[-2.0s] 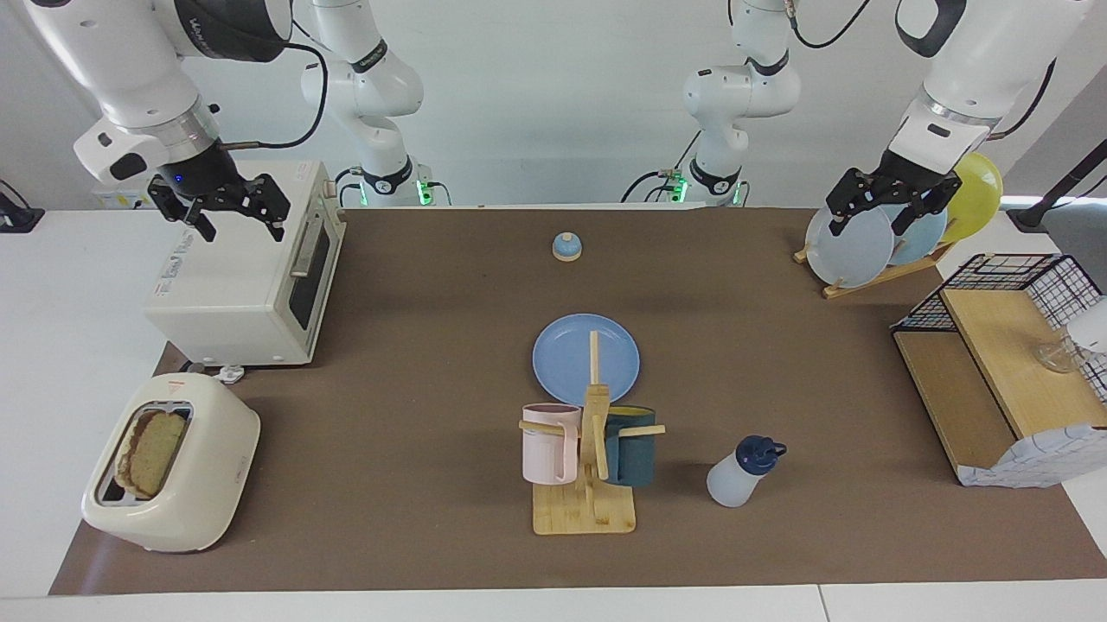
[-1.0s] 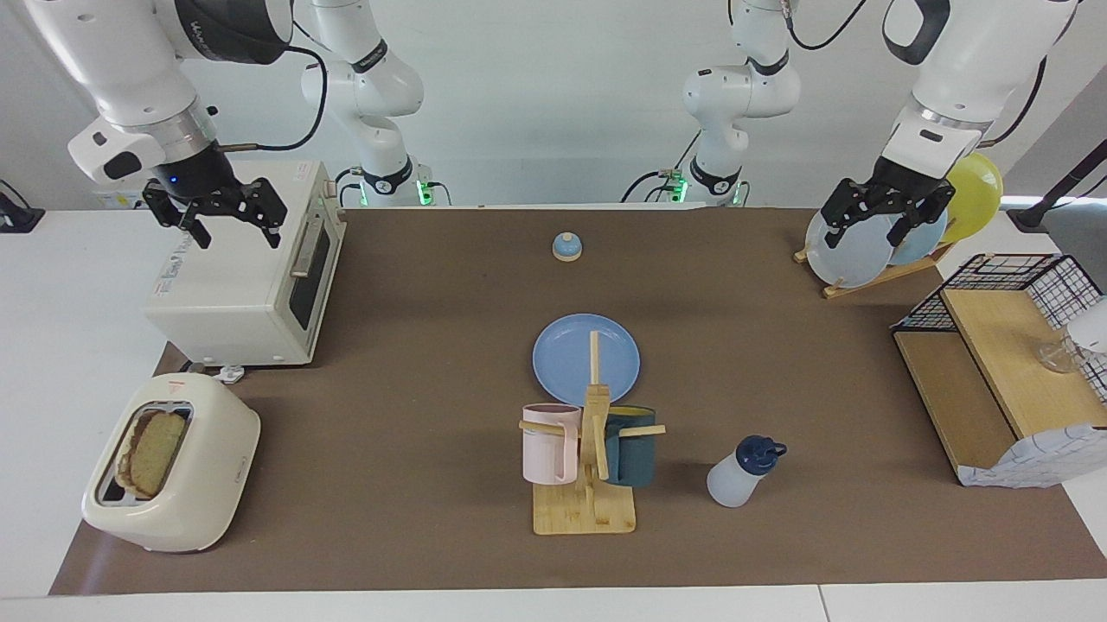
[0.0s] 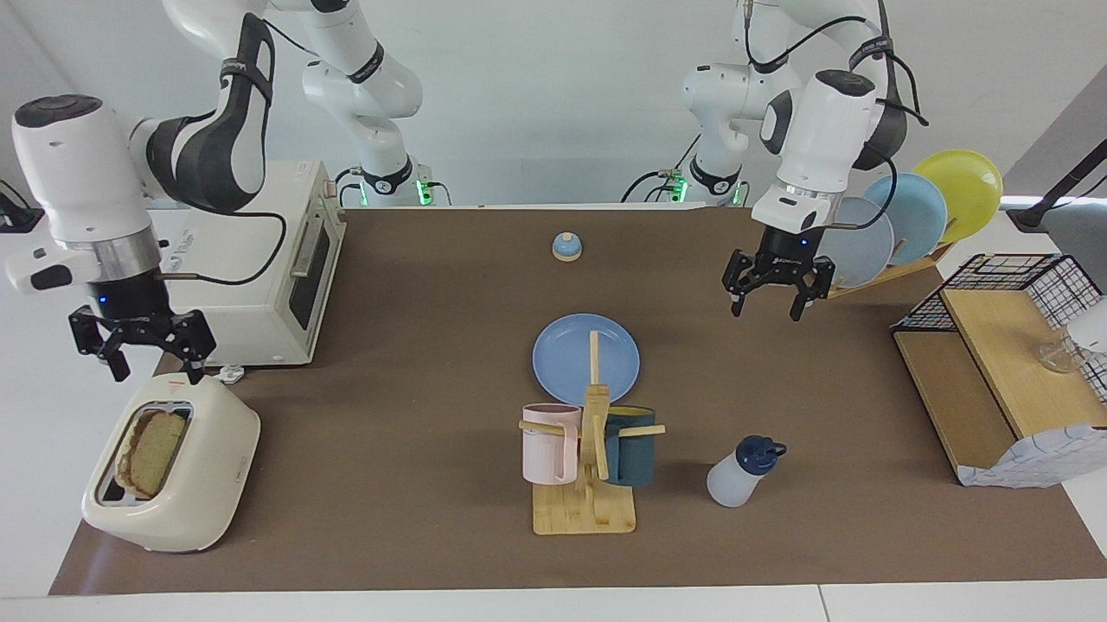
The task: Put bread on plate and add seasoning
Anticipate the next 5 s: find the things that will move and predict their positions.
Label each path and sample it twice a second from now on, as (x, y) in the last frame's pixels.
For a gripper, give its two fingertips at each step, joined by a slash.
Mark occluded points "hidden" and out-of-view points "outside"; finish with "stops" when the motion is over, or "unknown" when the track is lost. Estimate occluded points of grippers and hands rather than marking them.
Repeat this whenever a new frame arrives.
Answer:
slice of bread: (150, 454) (150, 454) (149, 454) (144, 450) (195, 387) (358, 357) (520, 328) (582, 342) (592, 351) (585, 353) (576, 357)
robot's left gripper: (740, 314)/(795, 318) (709, 365)/(760, 370) (698, 392)/(747, 396) (700, 421)/(749, 422) (698, 435)/(748, 434) (700, 447)/(750, 446) (704, 457)/(754, 455) (710, 465)/(761, 463) (712, 469)/(763, 466) (718, 474)/(752, 471) (724, 475)/(752, 473)
robot's right gripper: (127, 378)/(196, 381) (103, 404)/(172, 408) (110, 434)/(173, 436) (123, 433)/(132, 433) (179, 359)/(185, 359) (356, 318)/(361, 317) (501, 307)/(506, 306) (575, 320)/(579, 319) (589, 328)/(593, 327) (580, 330)/(584, 329) (560, 339)/(574, 336)

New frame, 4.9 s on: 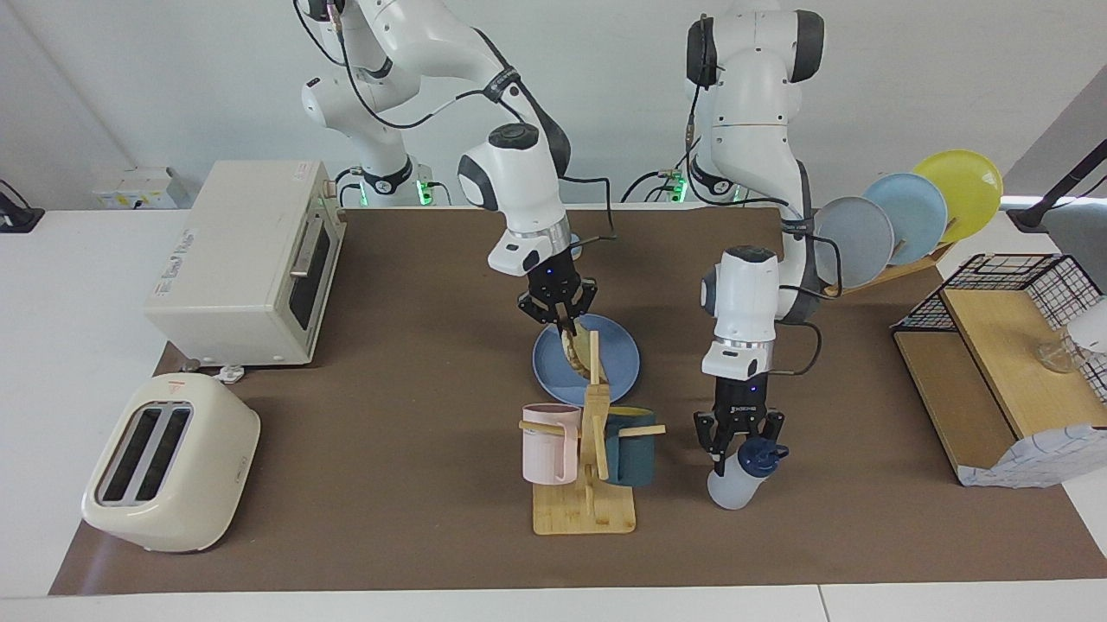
seasoning bottle with blue cap: (742, 475) (754, 477) (770, 465) (777, 442) (778, 438) (781, 434) (755, 417) (705, 364) (681, 322) (662, 297) (665, 285)
robot's left gripper: (723, 475)/(751, 473) (735, 478)/(759, 476) (749, 466)/(771, 463) (752, 445)/(772, 441) (753, 443)/(769, 437) (760, 442)/(773, 435) (732, 420)/(753, 418) (685, 357)/(708, 361) (672, 318)/(696, 326) (661, 292)/(681, 304) (671, 280)/(686, 295)
robot's right gripper: (566, 337)/(574, 335) (535, 339)/(582, 330) (514, 330)/(567, 323) (530, 321)/(583, 312) (531, 310)/(586, 301) (527, 309)/(581, 301) (527, 309)/(581, 301) (533, 305)/(585, 300) (544, 298)/(593, 294) (550, 294)/(596, 292) (565, 284)/(604, 279)

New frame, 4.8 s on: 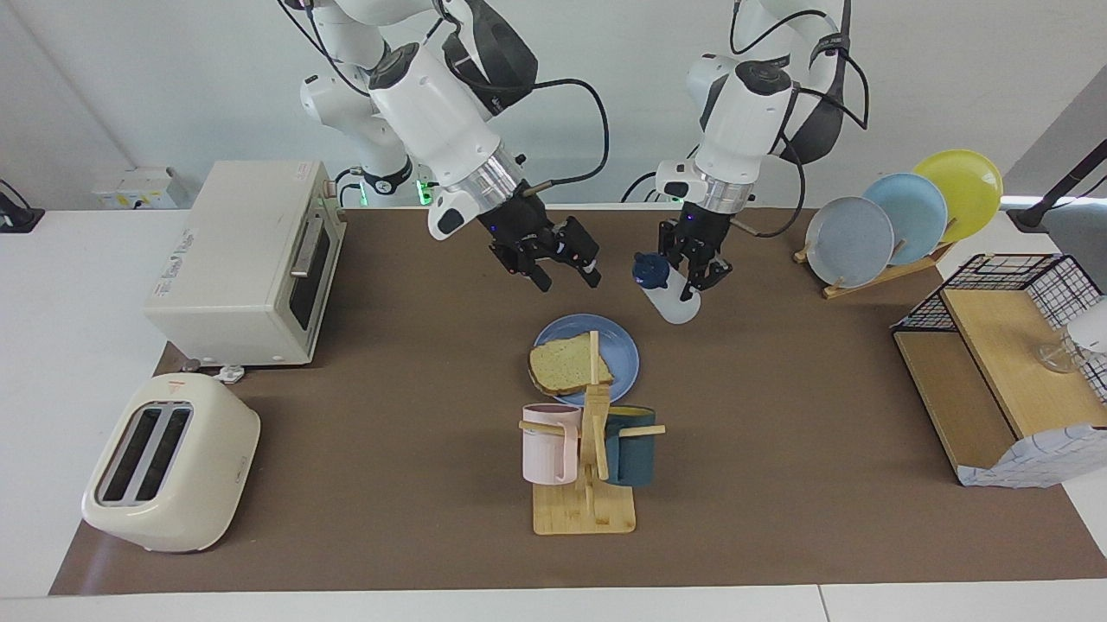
robot's left gripper: (669, 284)/(686, 299) (665, 272)/(679, 288) stops
robot's right gripper: (549, 290)/(595, 285) (598, 269)/(627, 262) (611, 244)/(637, 237) (615, 241)/(637, 235) (618, 240)/(637, 235) (620, 240)/(636, 236) (624, 239)/(631, 237) (626, 238)/(628, 237) (622, 237)/(623, 237) (616, 238)/(624, 236) (615, 241)/(635, 236)

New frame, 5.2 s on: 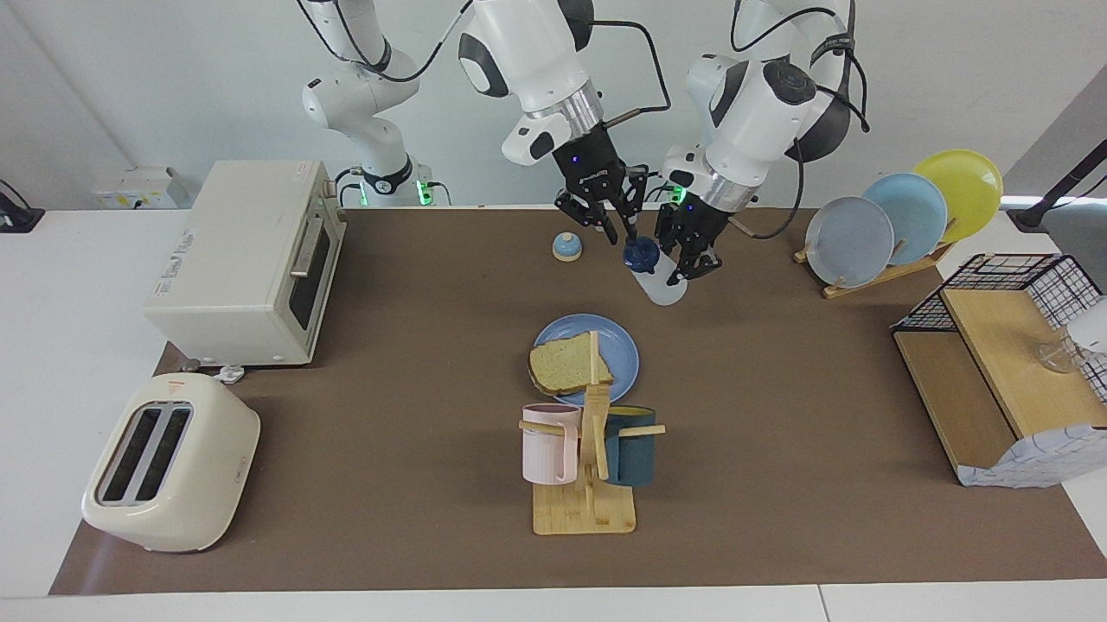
seasoning bottle with blue cap: (656, 271) (656, 271) (655, 271) (654, 271) (652, 271) (652, 271) (653, 275) (657, 286) (664, 292) (668, 296) (682, 299)
robot's left gripper: (660, 266)/(673, 283) (660, 266)/(672, 283) (660, 266)/(673, 283) (659, 265)/(672, 283) (658, 265)/(670, 282) (658, 265)/(671, 282) (663, 271)/(675, 288) (670, 284)/(682, 301) (676, 284)/(686, 300) (682, 287)/(691, 302) (696, 289)/(705, 304)
robot's right gripper: (616, 242)/(635, 237) (626, 238)/(636, 236) (628, 239)/(631, 238) (626, 240)/(628, 240) (621, 247)/(624, 247) (513, 291)/(549, 284) (321, 282)/(382, 282) (241, 231)/(302, 232) (219, 225)/(281, 228) (216, 231)/(278, 233) (206, 224)/(268, 227)

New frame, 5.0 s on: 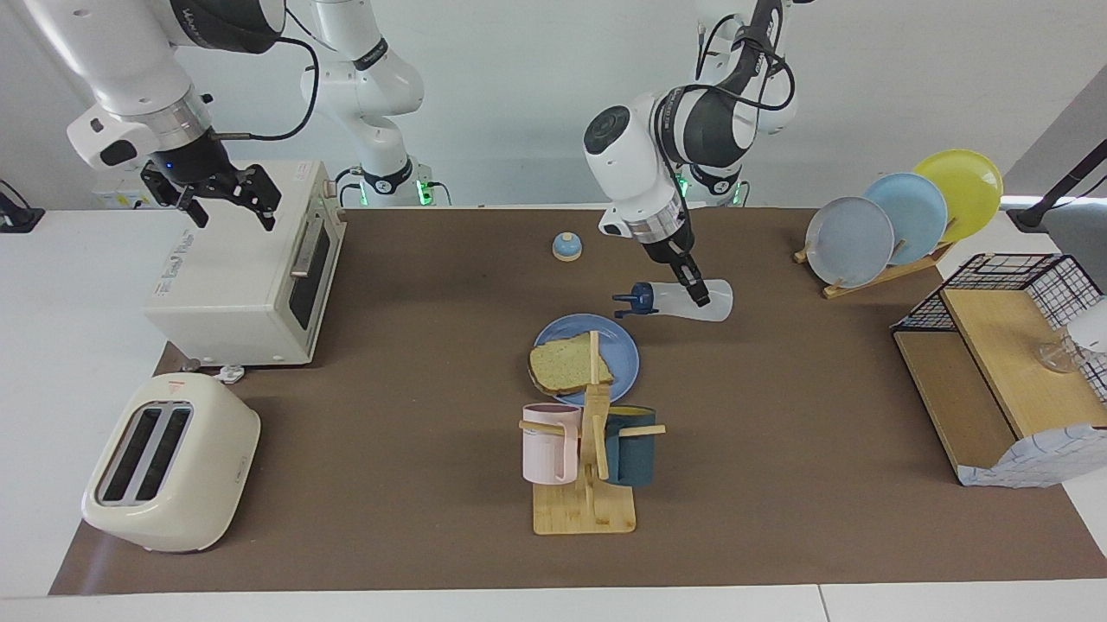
seasoning bottle with blue cap: (681, 299) (685, 323) (702, 333) (735, 326) (713, 313) (699, 311) (664, 323) (644, 311) (672, 329) (656, 325) (637, 318)
robot's left gripper: (696, 289)/(705, 304) (692, 311)/(701, 326) (714, 320)/(723, 334) (745, 313)/(755, 326) (725, 298)/(732, 311) (711, 295)/(718, 308) (672, 313)/(677, 327) (650, 293)/(653, 306) (691, 319)/(697, 332) (668, 313)/(673, 326) (647, 301)/(649, 313)

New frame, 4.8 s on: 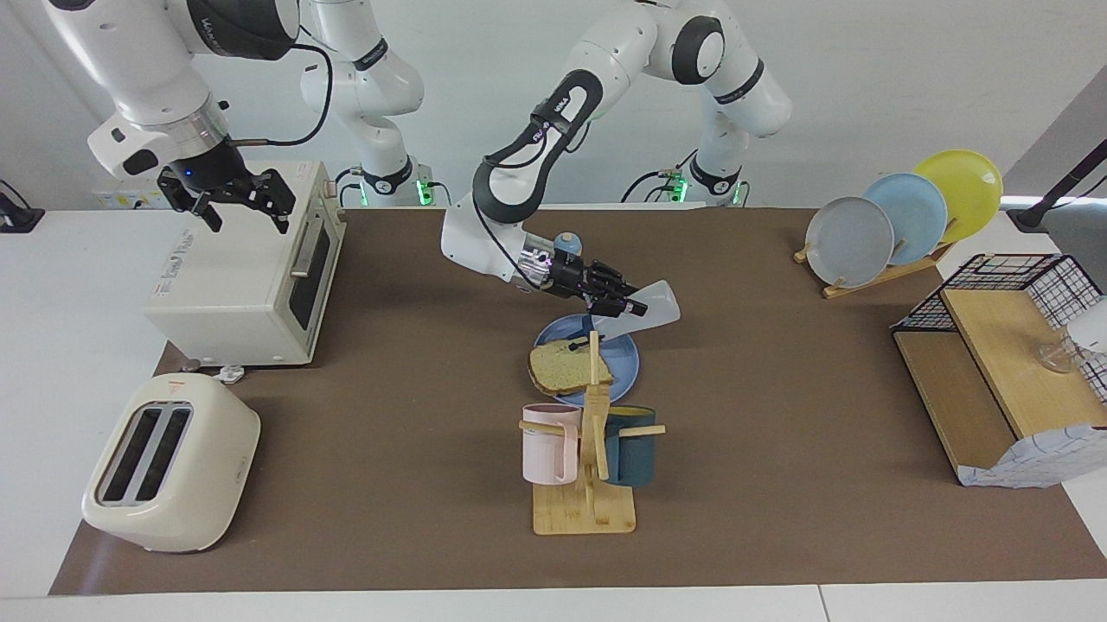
seasoning bottle with blue cap: (631, 314) (650, 327) (669, 339) (668, 335) (715, 352) (762, 378) (776, 422) (766, 438) (752, 451) (741, 462) (740, 463)
robot's left gripper: (643, 300)/(646, 312) (684, 322)/(689, 335) (679, 324)/(684, 338) (669, 319)/(674, 332) (719, 329)/(731, 342) (780, 352)/(805, 363) (764, 409)/(792, 413) (750, 433)/(775, 432) (731, 450)/(756, 451) (726, 461)/(750, 462) (726, 462)/(750, 462)

